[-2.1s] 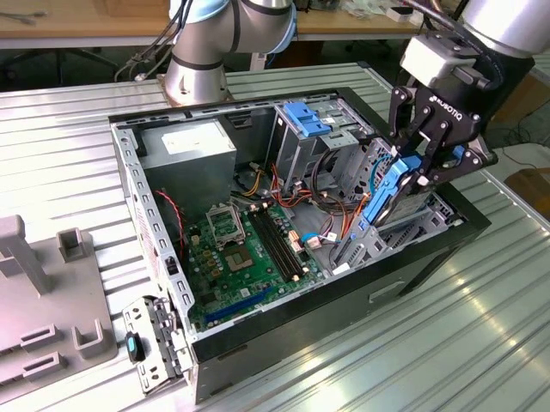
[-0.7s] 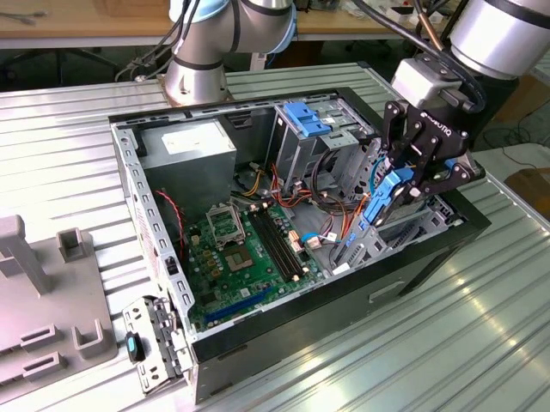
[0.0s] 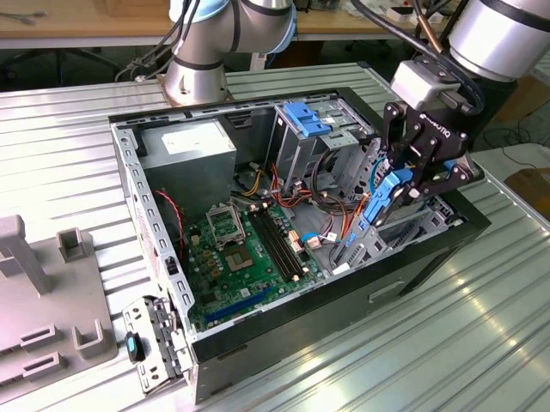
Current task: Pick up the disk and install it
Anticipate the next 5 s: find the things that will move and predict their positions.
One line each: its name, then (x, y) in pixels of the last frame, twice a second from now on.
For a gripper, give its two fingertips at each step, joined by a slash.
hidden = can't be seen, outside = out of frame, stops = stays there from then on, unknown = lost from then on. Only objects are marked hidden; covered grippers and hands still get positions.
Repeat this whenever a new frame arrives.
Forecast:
hard disk in blue caddy: (402, 206) (401, 208) (397, 212) (392, 219) (386, 226) (381, 233) stops
gripper: (387, 182)/(401, 197) (386, 184)/(399, 199) (384, 187)/(397, 202) (382, 191)/(394, 206) (382, 191)/(394, 206) (382, 191)/(395, 206) (389, 190)/(401, 204) (410, 191)/(411, 192) (411, 191)/(412, 191) (411, 191)/(412, 191) (416, 189)/(416, 190)

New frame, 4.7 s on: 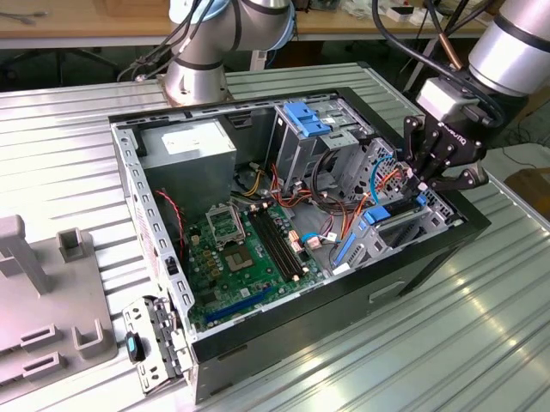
gripper: (412, 191)/(412, 191) (419, 188)/(419, 189) (424, 184)/(424, 184) (427, 177)/(427, 178) (427, 177)/(427, 178) (425, 171)/(425, 171) (423, 169)/(423, 169) (423, 169)/(423, 170) (424, 168)/(425, 168) (422, 162)/(423, 163) (423, 162)/(423, 162)

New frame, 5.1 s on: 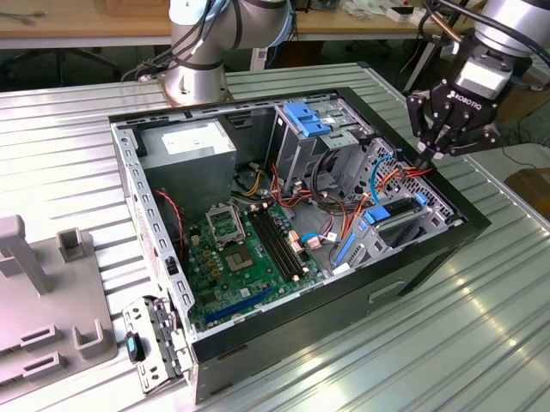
gripper: (423, 162)/(423, 162) (423, 162)/(424, 162) (425, 162)/(425, 162) (425, 161)/(426, 162) (428, 160)/(429, 160) (428, 159)/(429, 159) (426, 159)/(431, 159) (425, 159)/(434, 159) stops

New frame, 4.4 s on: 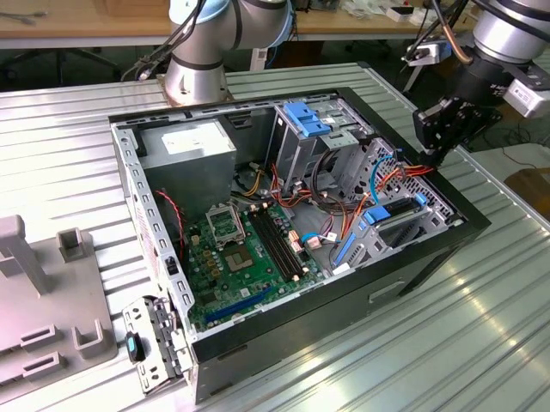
gripper: (426, 160)/(435, 158) (427, 158)/(436, 157) (430, 158)/(438, 157) (430, 162)/(439, 161) (431, 163)/(438, 162) (433, 161)/(437, 161) stops

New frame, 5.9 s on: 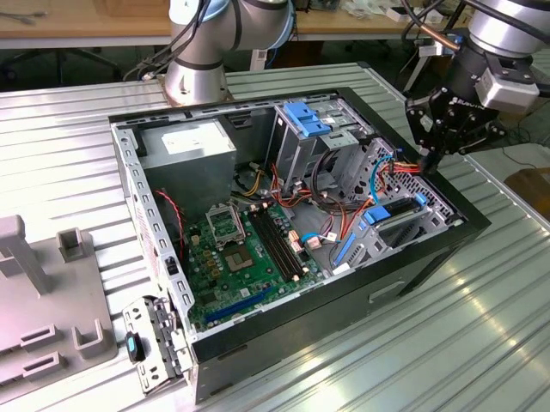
gripper: (425, 164)/(430, 165) (424, 164)/(429, 166) (424, 165)/(428, 167) (423, 168)/(427, 169) (422, 169)/(426, 172) (421, 171)/(425, 173) (418, 172)/(422, 174) (417, 173)/(421, 176) (416, 175)/(420, 178) (415, 177)/(419, 180) (412, 180)/(416, 182)

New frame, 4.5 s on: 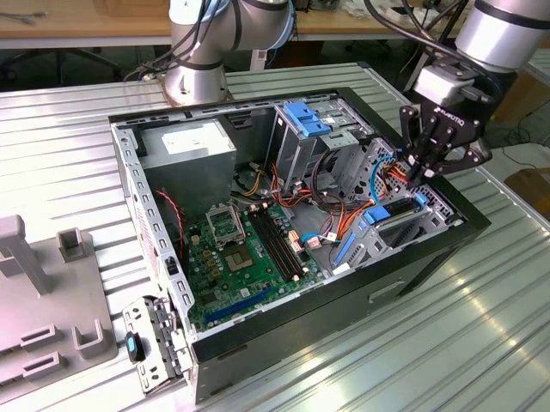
gripper: (415, 177)/(419, 180) (412, 180)/(416, 182) (411, 182)/(414, 185) (411, 186)/(414, 189) (409, 187)/(413, 190) (411, 190)/(415, 193) stops

